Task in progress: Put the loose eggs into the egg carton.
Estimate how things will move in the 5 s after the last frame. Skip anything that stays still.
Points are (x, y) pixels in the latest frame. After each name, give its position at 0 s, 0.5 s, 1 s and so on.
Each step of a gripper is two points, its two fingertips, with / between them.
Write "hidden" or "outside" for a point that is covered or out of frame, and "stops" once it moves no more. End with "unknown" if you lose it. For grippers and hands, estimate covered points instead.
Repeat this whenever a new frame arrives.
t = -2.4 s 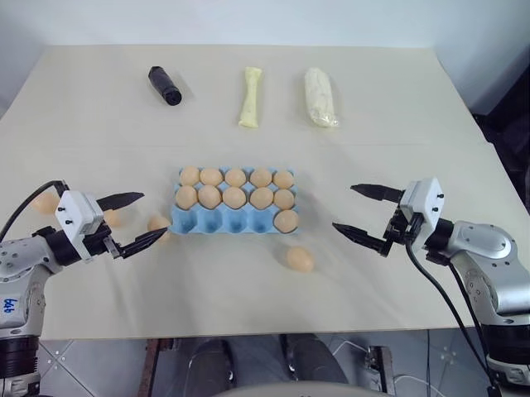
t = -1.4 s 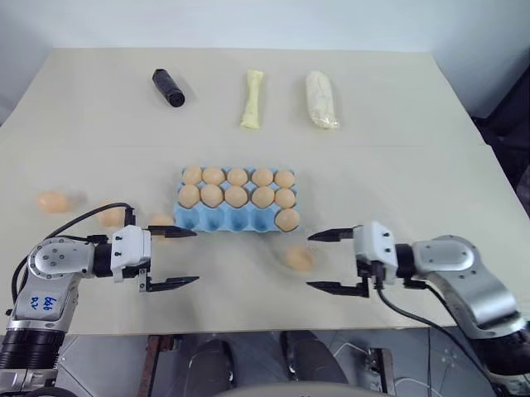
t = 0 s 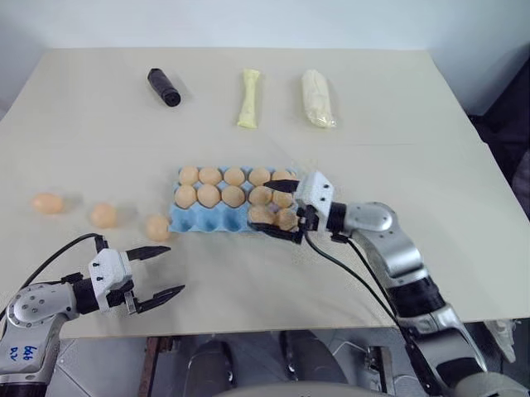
brown egg: (261, 217) (263, 218) (266, 217) stops
brown egg: (158, 228) (160, 228) (162, 227) (163, 227) (233, 211) (241, 215) stops
brown egg: (104, 216) (106, 215) (108, 214) (109, 213) (114, 212) (111, 213) (112, 212) (111, 213) (136, 212) (202, 211) (180, 202)
blue egg carton: (234, 200) (237, 200) (240, 199) stops
left gripper: (171, 248)/(185, 285) (162, 238)/(181, 266) (159, 225)/(180, 246) (157, 217)/(180, 232) (221, 197)/(240, 222) (190, 197)/(213, 225) (130, 225)/(164, 243) (92, 213)/(132, 221) (128, 194)/(157, 202) (211, 193)/(225, 212) (167, 182)/(195, 207)
right gripper: (263, 184)/(248, 224) (279, 194)/(269, 237) (291, 199)/(282, 243) (301, 204)/(292, 249) (304, 203)/(294, 246) (306, 207)/(296, 251) (297, 211)/(290, 257) (291, 209)/(284, 256) (294, 203)/(284, 248) (299, 197)/(287, 241) (299, 195)/(285, 239)

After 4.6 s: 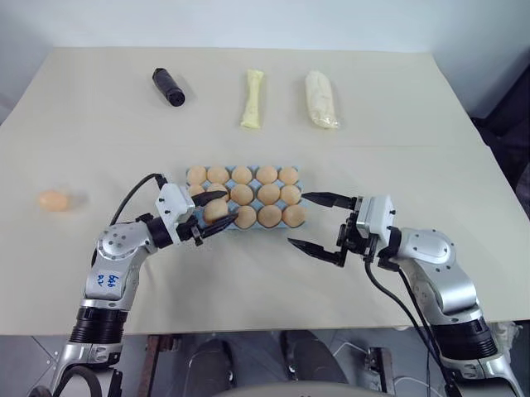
brown egg: (215, 211) (171, 199) (94, 198) (76, 188) (85, 182) hidden (132, 195) (205, 212) (214, 211) stops
brown egg: (53, 201) (53, 201) (57, 198) (49, 199) hidden (45, 201) (49, 204) (58, 213) (65, 213) (62, 213) (55, 205)
left gripper: (228, 193)/(238, 214) (152, 179)/(184, 205) (55, 246)/(101, 246) (51, 196)/(99, 194) (50, 166)/(101, 161) (80, 169)/(124, 168) (130, 180)/(157, 185) (230, 195)/(238, 213) (226, 184)/(240, 219) (161, 168)/(191, 198) (22, 245)/(69, 234)
right gripper: (301, 195)/(287, 239) (299, 195)/(285, 239) (286, 198)/(276, 243) (284, 198)/(275, 244) (285, 197)/(275, 242) (286, 196)/(276, 240) (289, 196)/(278, 240) (293, 196)/(281, 239) (295, 197)/(281, 240) (291, 197)/(278, 241) (285, 199)/(275, 245)

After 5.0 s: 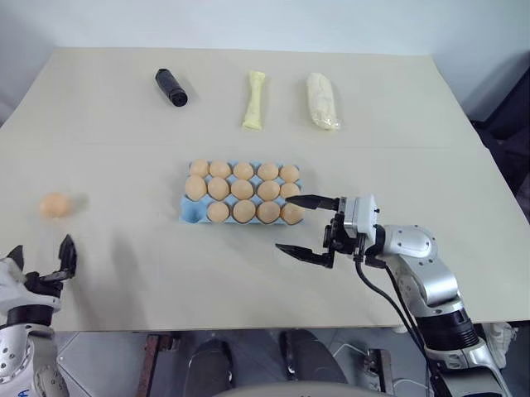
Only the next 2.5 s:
brown egg: (55, 205) (51, 200) (55, 199) (102, 180) (187, 199) (187, 210)
left gripper: (22, 245)/(69, 234) (14, 210)/(58, 200) (41, 186)/(75, 182) (107, 160)/(127, 164) (198, 176)/(213, 193) (177, 175)/(201, 203)

